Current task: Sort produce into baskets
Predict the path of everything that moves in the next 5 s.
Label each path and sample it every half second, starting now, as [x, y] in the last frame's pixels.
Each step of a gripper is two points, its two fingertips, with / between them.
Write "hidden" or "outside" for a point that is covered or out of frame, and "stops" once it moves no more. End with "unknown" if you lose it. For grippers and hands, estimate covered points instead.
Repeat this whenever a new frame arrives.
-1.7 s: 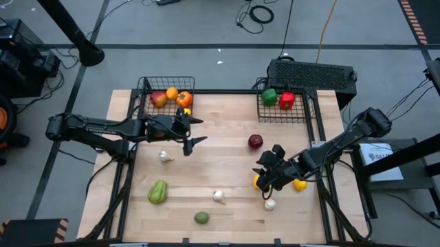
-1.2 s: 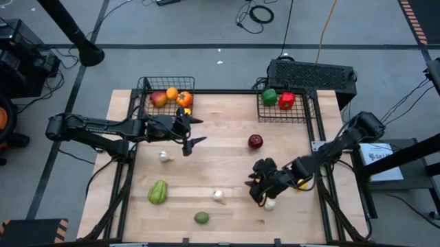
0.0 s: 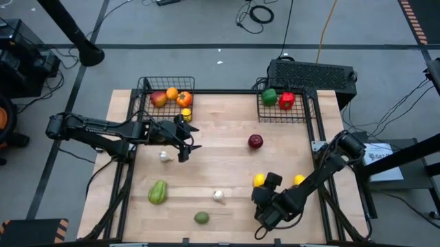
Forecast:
yellow lemon: [259, 181] [259, 181] [259, 181] [257, 181] hidden hidden hidden [251, 179] [250, 178] hidden hidden
robot's right gripper: [256, 199]/[260, 186] [257, 190]/[262, 178] [254, 184]/[265, 178] [250, 179]/[261, 178] [244, 177]/[256, 174] [243, 172]/[255, 168] [243, 182]/[258, 178] [246, 183]/[262, 183] [243, 178]/[259, 176] [242, 177]/[255, 175] [240, 177]/[249, 174]

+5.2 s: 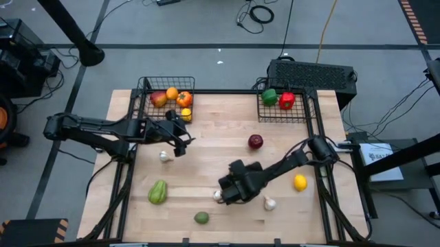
yellow lemon: hidden [207, 113] [199, 109] [191, 105] [183, 100] [177, 110] [175, 115] stops
robot's left gripper: [191, 123]/[195, 138] [172, 116]/[177, 130] [163, 120]/[169, 133] [164, 119]/[170, 132] [164, 118]/[171, 131] [164, 117]/[170, 131] [177, 121]/[182, 135] [195, 130]/[199, 145] [211, 128]/[213, 144] [229, 123]/[232, 139] [247, 131]/[247, 147]
robot's right gripper: [232, 172]/[241, 167] [206, 116]/[213, 108] [187, 90]/[193, 82] [183, 91]/[190, 85] [180, 98]/[188, 90] [211, 130]/[218, 115] [231, 174]/[238, 158] [248, 163]/[256, 150] [257, 144]/[266, 131] [259, 148]/[268, 135] [260, 153]/[270, 142]

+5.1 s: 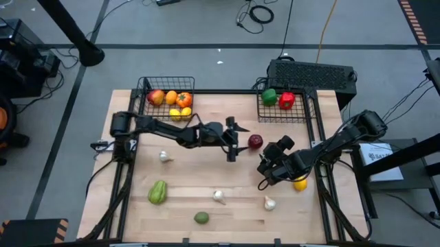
robot's left gripper: [249, 132]/[250, 147] [252, 132]/[254, 145] [255, 132]/[257, 143] stops
robot's right gripper: [260, 154]/[269, 143] [262, 153]/[271, 143] [262, 153]/[271, 143] [263, 155]/[272, 144] [263, 155]/[272, 144] [263, 155]/[272, 144] [263, 154]/[272, 144] [263, 151]/[272, 141] [269, 144]/[273, 140] [266, 139]/[267, 139] [265, 140]/[265, 140]

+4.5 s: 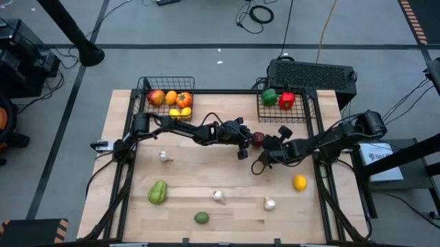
robot's left gripper: [256, 137]/[257, 142] [256, 136]/[256, 141] [255, 137]/[256, 142] [255, 137]/[256, 138] [254, 138]/[254, 138] [248, 138]/[248, 138] [247, 132]/[246, 139] [249, 135]/[248, 140] stops
robot's right gripper: [266, 139]/[267, 139] [265, 140]/[265, 140] [263, 140]/[263, 140] [263, 141]/[263, 141] [266, 141]/[266, 141] [268, 140]/[268, 140] [264, 147]/[264, 147] [259, 146]/[259, 146] stops

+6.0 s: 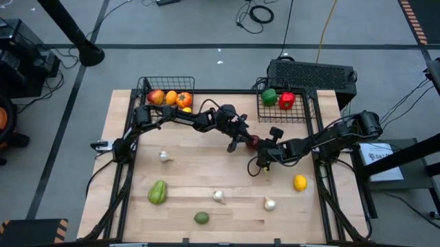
dark red round fruit: [252, 142] [253, 141] [253, 141] [253, 142] [246, 142] [224, 132] hidden hidden hidden hidden hidden
robot's left gripper: [253, 141]/[252, 142] [253, 140]/[252, 141] [253, 140]/[252, 141] [253, 140]/[252, 141] [249, 141]/[249, 141] [217, 117]/[217, 117] [176, 86]/[176, 87] [168, 97]/[168, 97] [163, 98]/[165, 99] [168, 99]/[171, 102] [178, 121]/[180, 125]
robot's right gripper: [260, 143]/[260, 143] [260, 143]/[260, 143] [260, 143]/[260, 143] [262, 143]/[262, 143] [265, 142]/[265, 142] [264, 145]/[264, 145] [264, 147]/[264, 147] [263, 147]/[263, 147] [261, 148]/[261, 148] [249, 153]/[249, 153] [234, 167]/[234, 167]

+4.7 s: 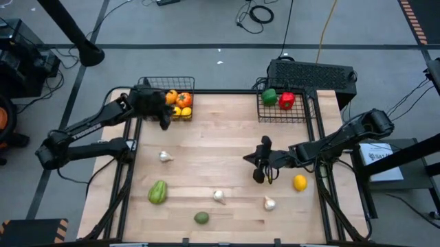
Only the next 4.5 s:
small green avocado: [201, 218] [201, 218] [201, 218] [201, 218] hidden hidden hidden hidden hidden [192, 84]
white garlic bulb: [219, 196] [219, 196] hidden [218, 196] [218, 195] [212, 191] [199, 183] stops
robot's left gripper: [174, 108]/[176, 111] [181, 130]/[181, 134] [182, 136]/[183, 140] [182, 142]/[182, 147] [182, 147]/[182, 152] [182, 146]/[182, 151] [182, 143]/[182, 148] [184, 142]/[185, 147] [179, 157]/[181, 161] [182, 166]/[184, 171]
robot's right gripper: [244, 158]/[244, 158] [222, 177]/[222, 176] [202, 215]/[201, 204] [199, 221]/[199, 206] [200, 220]/[201, 206] [205, 215]/[205, 204] [206, 212]/[205, 202] [209, 203]/[207, 193] [206, 157]/[205, 148] [185, 97]/[187, 87]

